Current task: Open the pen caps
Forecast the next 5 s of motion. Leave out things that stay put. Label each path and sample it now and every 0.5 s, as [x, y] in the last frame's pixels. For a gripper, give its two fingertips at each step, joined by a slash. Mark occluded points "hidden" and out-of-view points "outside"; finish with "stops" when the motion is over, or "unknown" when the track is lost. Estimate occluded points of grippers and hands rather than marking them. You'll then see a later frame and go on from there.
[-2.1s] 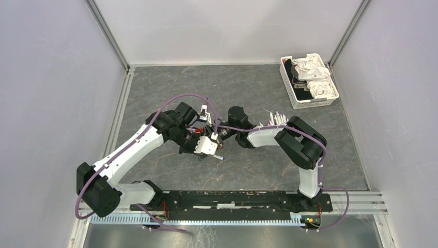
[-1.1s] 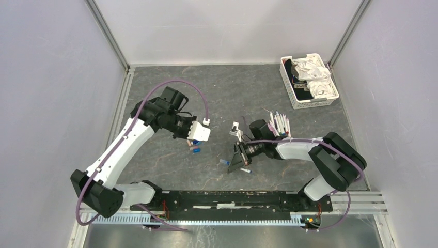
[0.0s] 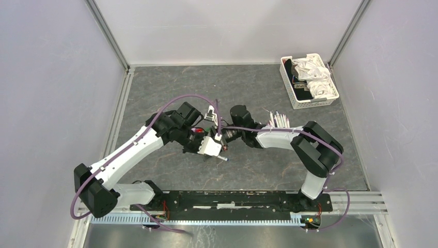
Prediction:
white marker pen with blue ends: [216, 156] [224, 159] [234, 165] [224, 158] [216, 156] [213, 154] hidden hidden hidden [212, 151] [219, 155]
robot's left gripper: [206, 151]/[205, 153] [201, 149]/[201, 151] [194, 139]/[194, 139] [205, 143]/[200, 157] [204, 152]/[204, 153] [203, 150]/[203, 152] [207, 138]/[207, 140] [206, 144]/[206, 145] [199, 146]/[199, 147] [201, 146]/[200, 148] [190, 138]/[190, 139]
robot's right gripper: [204, 158]/[204, 158] [200, 156]/[200, 156] [227, 173]/[228, 173] [212, 162]/[212, 162] [203, 159]/[203, 159] [202, 157]/[202, 157] [212, 148]/[212, 147] [211, 155]/[211, 153] [205, 157]/[205, 157] [199, 153]/[199, 153] [208, 156]/[208, 156]

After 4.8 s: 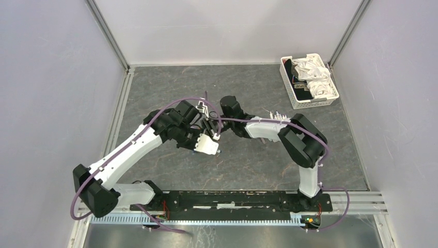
white marker pen with blue ends: [209, 148] [241, 171] [252, 144] [253, 135] stops
robot's left gripper: [197, 145]/[196, 146] [194, 128]/[194, 129] [202, 141]/[202, 142] [207, 140]/[207, 144] [209, 129]/[210, 146] [190, 91]/[200, 108] [168, 98]/[183, 111] [170, 114]/[186, 122] [171, 118]/[186, 125] [165, 114]/[182, 120] [161, 116]/[178, 119]
robot's right gripper: [196, 151]/[196, 151] [230, 173]/[230, 173] [244, 142]/[245, 142] [248, 132]/[249, 132] [248, 131]/[252, 130] [249, 121]/[258, 118] [272, 122]/[289, 120] [298, 131]/[319, 133] [300, 131]/[320, 134] [303, 128]/[324, 131] [299, 119]/[320, 122]

